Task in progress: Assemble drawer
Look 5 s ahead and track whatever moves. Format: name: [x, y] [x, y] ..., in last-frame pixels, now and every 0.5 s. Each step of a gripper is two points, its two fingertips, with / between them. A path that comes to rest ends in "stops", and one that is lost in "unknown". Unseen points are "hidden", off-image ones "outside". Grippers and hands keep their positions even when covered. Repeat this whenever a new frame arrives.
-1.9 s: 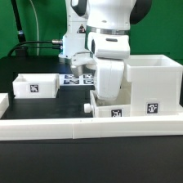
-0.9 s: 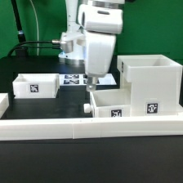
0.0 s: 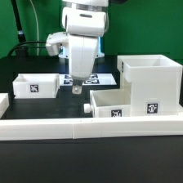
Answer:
white drawer tray with knob: [112, 106] [112, 106] [112, 106] [113, 106] [115, 106] [127, 105] [138, 104] [140, 104] stops
gripper: [76, 91]/[76, 80] [64, 98]/[63, 87] [56, 101]/[55, 88] [72, 105]/[69, 92] [81, 106]/[78, 93] [93, 106]/[90, 93] [108, 103]/[103, 89] [101, 102]/[98, 88] [79, 86]/[80, 76] [75, 84]/[77, 74] [67, 80]/[73, 71]

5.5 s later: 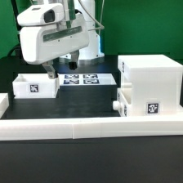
white drawer tray with knob: [36, 85] [36, 85] [36, 85] [36, 85] [36, 85] [36, 85] [36, 85] [37, 86] [39, 86] [45, 83] [54, 78]
gripper: [54, 77]/[71, 70] [43, 75]/[67, 71] [42, 76]/[68, 73] [46, 77]/[72, 75] [43, 82]/[67, 81] [43, 84]/[68, 82] [45, 88]/[69, 87] [52, 88]/[62, 87] [56, 88]/[58, 87] [67, 79]/[69, 79] [68, 78]/[70, 78]

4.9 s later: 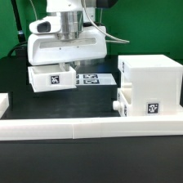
white drawer tray with knob: [53, 78] [61, 81] [68, 82] [71, 82] [74, 81] [77, 82] [80, 83] [84, 84] [91, 84] [98, 85] [100, 85]
gripper: [68, 78]/[70, 78] [71, 80]/[72, 79] [70, 80]/[71, 80] [71, 79]/[71, 78] [71, 78]/[71, 77] [71, 79]/[71, 78] [73, 80]/[73, 80] [79, 81]/[79, 80] [81, 82]/[81, 82] [88, 83]/[88, 82] [89, 83]/[89, 83]

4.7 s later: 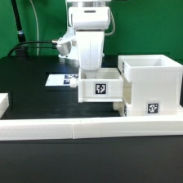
white drawer tray with knob: [100, 85] [101, 86] [107, 88] [108, 88] stops
gripper: [90, 83]/[89, 82] [91, 83]/[91, 83] [95, 85]/[95, 84] [96, 86]/[96, 85] stops

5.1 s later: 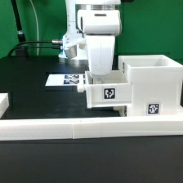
white drawer tray with knob: [108, 89] [108, 89] [112, 88] [112, 88] [112, 88] [112, 88] [112, 88] [112, 88] [115, 88] [125, 88] [134, 87]
gripper: [96, 86]/[96, 86] [98, 86]/[98, 86] [101, 86]/[101, 86] [100, 86]/[100, 85] [102, 82]/[101, 76] [81, 59]/[80, 52] [64, 67]/[63, 59] [62, 87]/[62, 75] [82, 90]/[82, 78] [100, 88]/[101, 76] [107, 88]/[109, 75]

